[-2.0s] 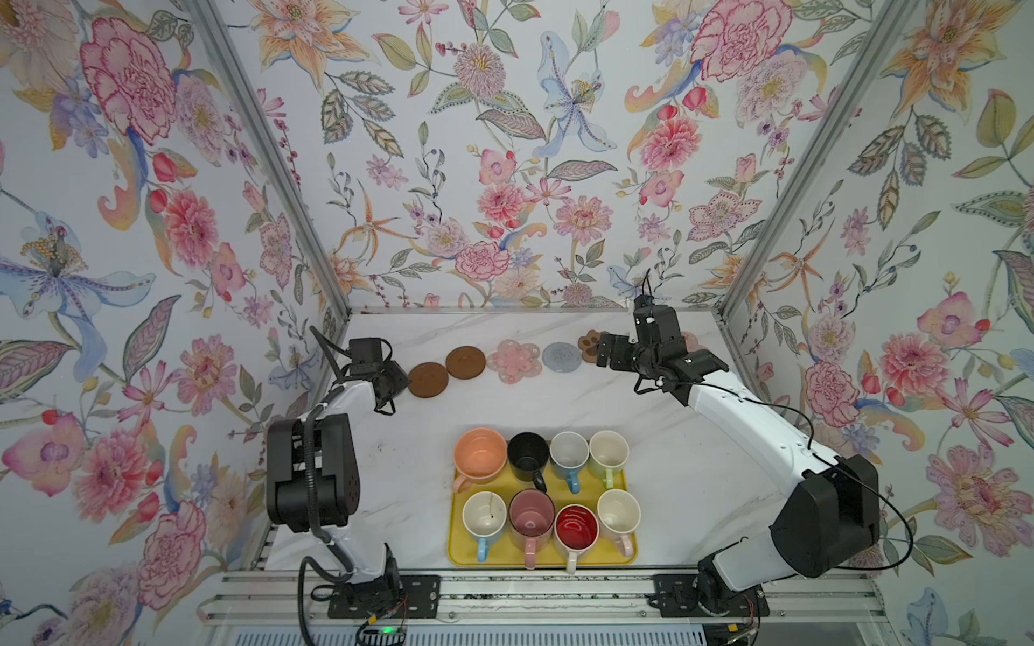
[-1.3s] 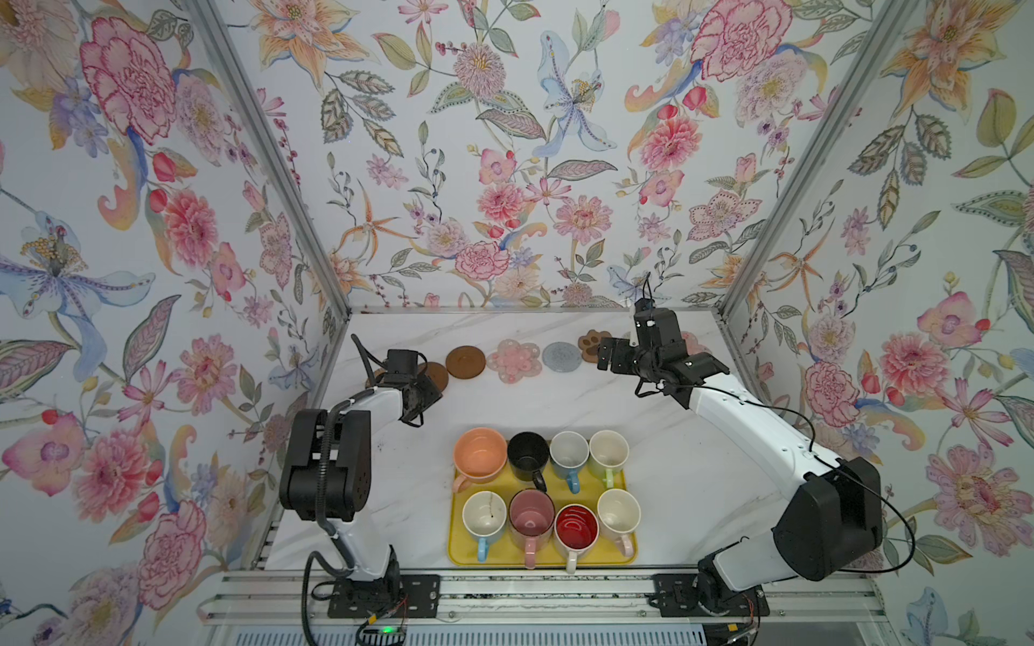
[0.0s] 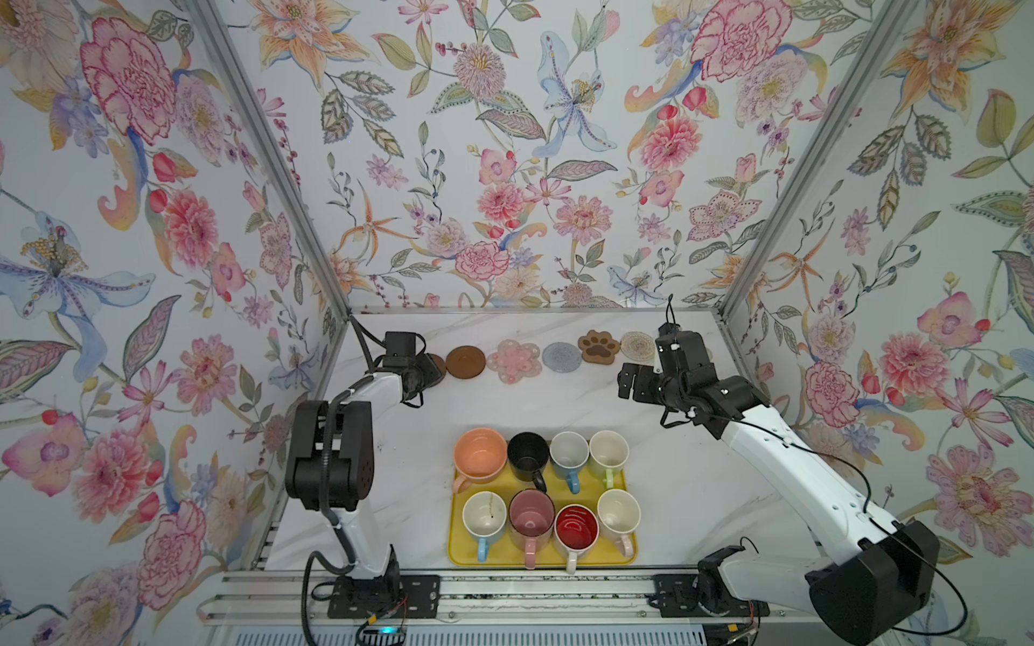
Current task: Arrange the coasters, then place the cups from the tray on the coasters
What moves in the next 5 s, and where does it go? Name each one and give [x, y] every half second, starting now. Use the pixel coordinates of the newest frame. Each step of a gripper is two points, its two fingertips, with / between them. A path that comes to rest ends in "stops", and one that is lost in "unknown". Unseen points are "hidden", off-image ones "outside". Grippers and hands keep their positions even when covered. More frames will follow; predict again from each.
cream mug with pink handle: [619, 515] [619, 515] [619, 515] [619, 515] [619, 515] [619, 515] [619, 515] [620, 515] [645, 506] [663, 459] [677, 402]
left gripper: [435, 373]/[438, 378] [407, 323]/[425, 351] [400, 343]/[416, 374] [399, 346]/[415, 378] [398, 346]/[414, 379] [396, 347]/[413, 379] [396, 347]/[412, 380] [396, 347]/[412, 380] [394, 347]/[411, 380] [396, 351]/[412, 383] [397, 357]/[414, 388]
right gripper: [622, 367]/[619, 397] [612, 450]/[616, 483] [617, 512]/[625, 544] [614, 532]/[632, 553] [615, 538]/[633, 550] [615, 543]/[634, 548] [619, 546]/[632, 546] [622, 546]/[631, 546] [647, 539]/[656, 539] [662, 487]/[671, 488] [673, 425]/[682, 426]

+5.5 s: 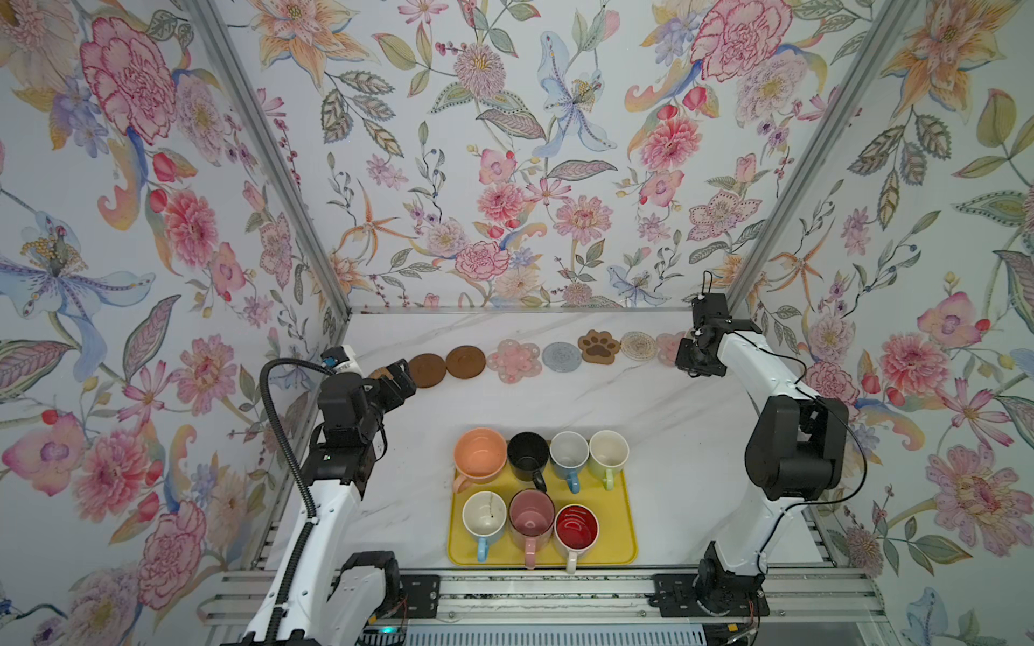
left gripper: [399, 362]/[415, 392] [399, 364]/[415, 395] [399, 367]/[415, 397] [399, 370]/[415, 399] [399, 371]/[415, 401] [412, 378]/[423, 407] [437, 423]/[437, 458] [461, 460]/[456, 497] [485, 493]/[477, 531] [486, 514]/[485, 541] [481, 533]/[489, 544]
right gripper: [685, 362]/[693, 363] [684, 358]/[693, 360] [684, 354]/[692, 356] [683, 350]/[691, 352] [678, 348]/[693, 352] [683, 315]/[678, 338] [672, 320]/[661, 347] [666, 326]/[656, 353] stops

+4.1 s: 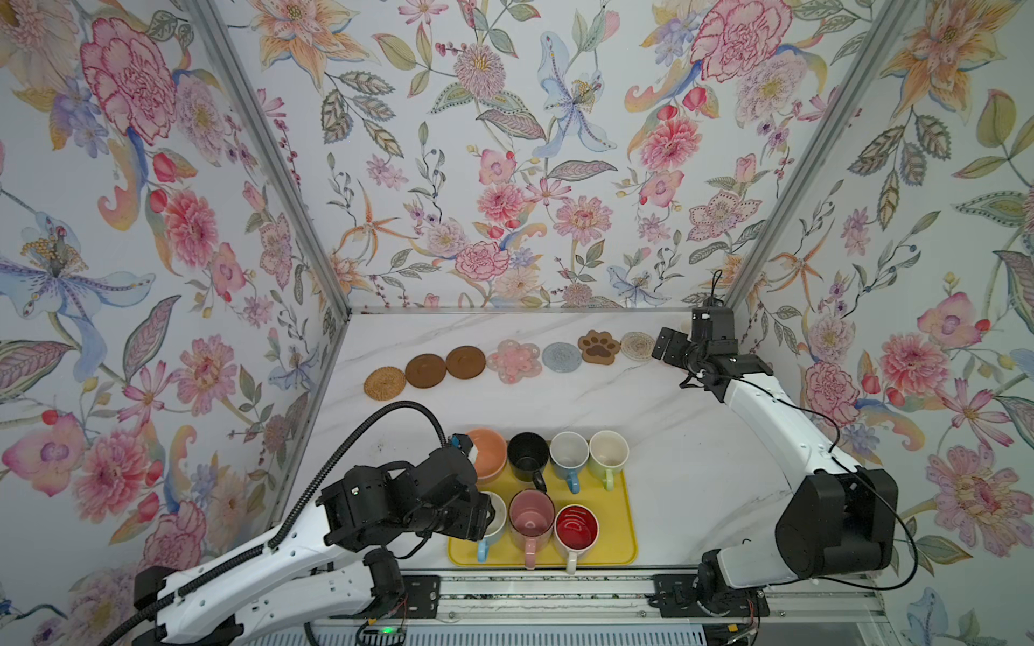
left gripper: [489, 499]/[481, 538] [485, 518]/[486, 542] [480, 536]/[490, 545] [478, 547]/[491, 547] [479, 547]/[487, 547] [472, 545]/[480, 545] [455, 529]/[463, 529] [436, 478]/[444, 478] [411, 416]/[419, 415] [387, 382]/[395, 381] [383, 372]/[391, 370]

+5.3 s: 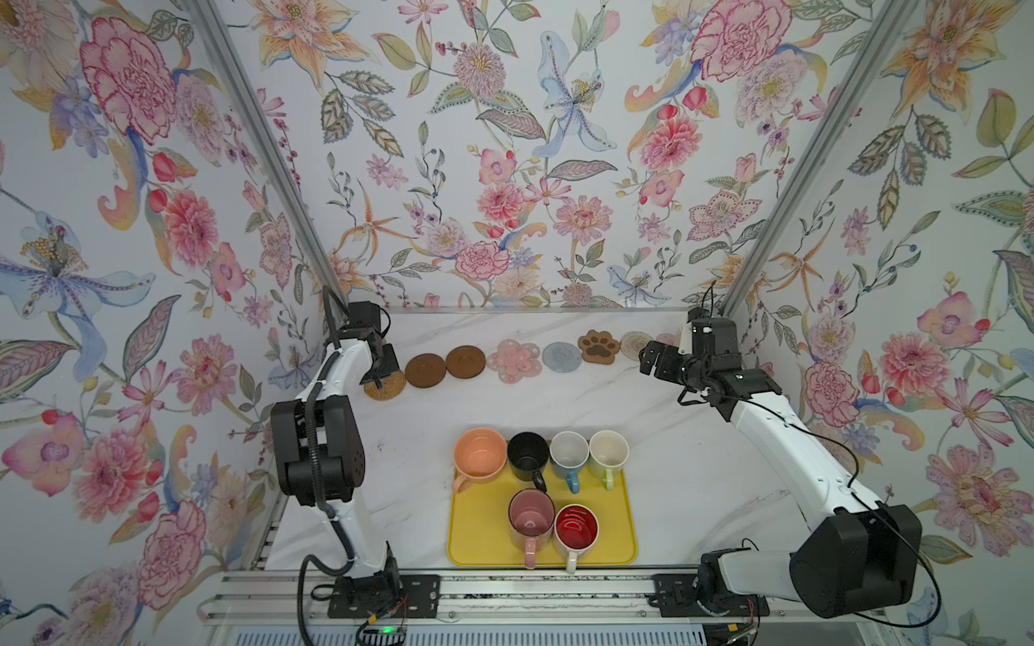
left gripper: [383, 368]/[391, 367] [383, 375]/[391, 372] [383, 376]/[391, 373] [380, 378]/[395, 373] [378, 381]/[398, 375] [380, 370]/[400, 374] [386, 339]/[402, 370] [391, 353]/[405, 383] stops
right gripper: [646, 342]/[640, 371] [646, 342]/[640, 371] [646, 342]/[640, 371] [646, 342]/[640, 371] [646, 343]/[640, 373] [642, 356]/[637, 387] [632, 384]/[630, 417] [616, 438]/[615, 471] [607, 464]/[611, 491] [600, 473]/[616, 485] [600, 478]/[618, 480]

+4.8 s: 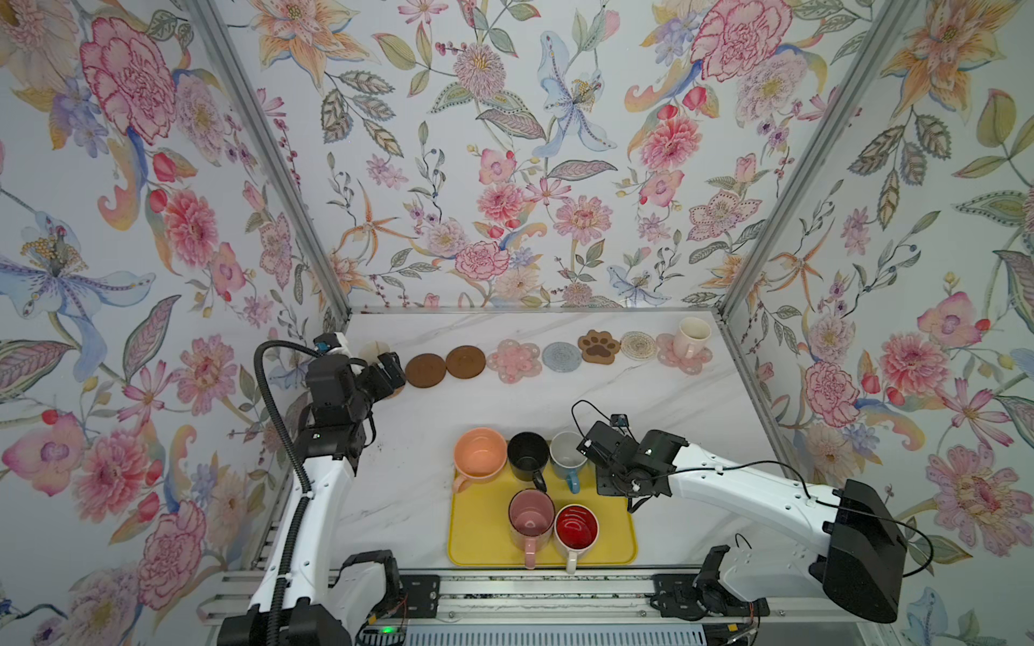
pale green mug: hidden hidden hidden hidden [627, 404] [639, 359] [645, 331] stops
left gripper: [389, 352]/[406, 383] [390, 352]/[406, 384] [391, 352]/[406, 384] [392, 352]/[406, 384] [394, 354]/[407, 384] [398, 360]/[409, 390] [401, 370]/[414, 399] stops
right gripper: [599, 478]/[619, 481] [602, 478]/[617, 479] [605, 478]/[614, 478] [607, 475]/[615, 475] [626, 431]/[634, 431] [636, 376]/[644, 376] [641, 344]/[649, 344] stops

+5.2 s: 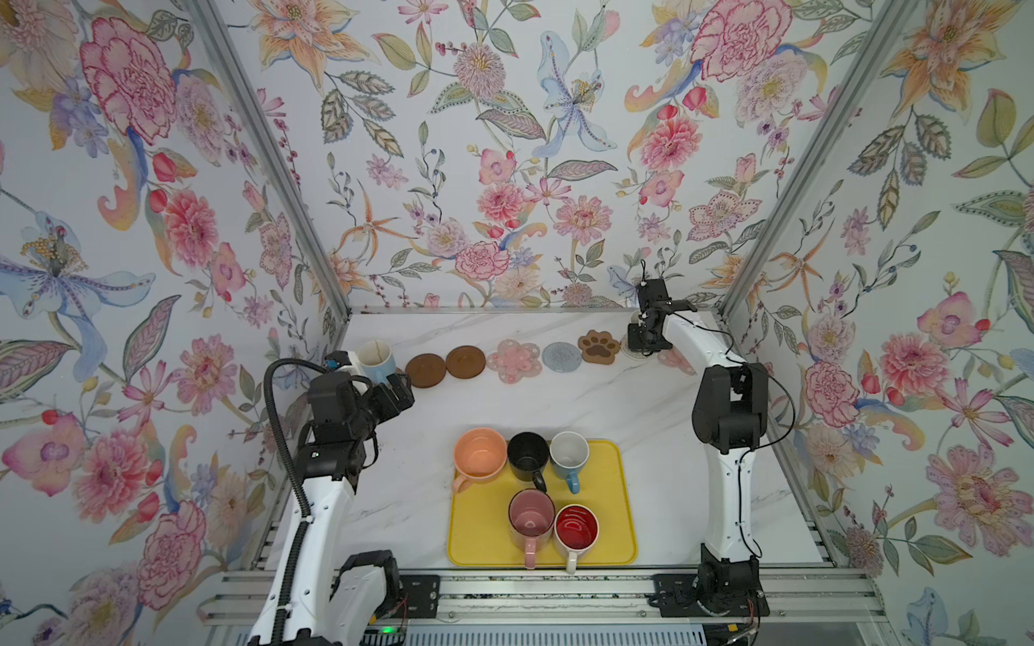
left gripper: [401, 373]/[414, 402] [401, 373]/[414, 402] [401, 374]/[414, 402] [401, 375]/[415, 402] [449, 394]/[449, 423] [469, 436]/[467, 468] [477, 457]/[473, 488] [473, 469]/[472, 495] [462, 477]/[472, 494] stops
right gripper: [637, 347]/[645, 347] [633, 346]/[648, 348] [632, 337]/[643, 347] [633, 320]/[630, 342] [648, 313]/[638, 341] stops

